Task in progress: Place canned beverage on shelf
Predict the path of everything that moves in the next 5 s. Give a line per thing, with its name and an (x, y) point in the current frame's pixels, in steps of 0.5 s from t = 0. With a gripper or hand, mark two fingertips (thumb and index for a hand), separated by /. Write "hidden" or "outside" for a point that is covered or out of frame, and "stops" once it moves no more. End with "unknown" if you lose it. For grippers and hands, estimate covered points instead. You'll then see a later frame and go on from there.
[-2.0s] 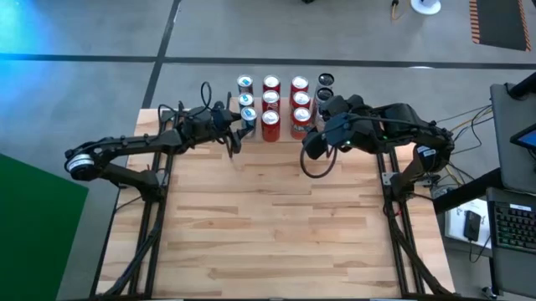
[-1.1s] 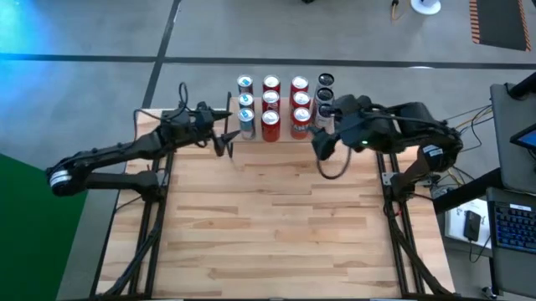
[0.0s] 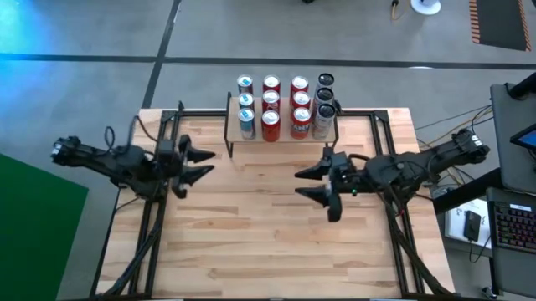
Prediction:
hand on the right: outside outside (51, 231)/(56, 237) (61, 176)/(65, 183) (100, 132)/(101, 140) outside outside outside outside outside outside
robot's left gripper: (217, 154)/(216, 165) (218, 177)/(218, 177) (214, 177)/(214, 177) (220, 186)/(220, 186) (211, 179)/(211, 179) (204, 177)/(204, 177) (204, 179)/(204, 179) (205, 177)/(205, 177) (209, 179)/(209, 179) (210, 178)/(210, 178) (209, 174)/(209, 174)
robot's right gripper: (294, 190)/(293, 176) (302, 184)/(302, 184) (312, 185)/(312, 184) (319, 181)/(319, 181) (329, 177)/(329, 177) (338, 173)/(338, 173) (345, 172)/(345, 172) (346, 173)/(346, 173) (342, 180)/(342, 180) stops

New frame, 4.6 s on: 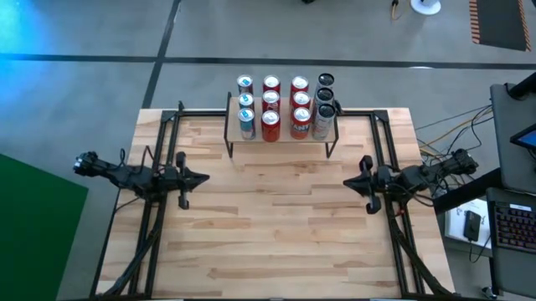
robot's left gripper: (210, 177)/(210, 177) (208, 167)/(208, 167) (208, 175)/(208, 175) (210, 182)/(210, 182) (211, 187)/(211, 187) (213, 192)/(213, 192) stops

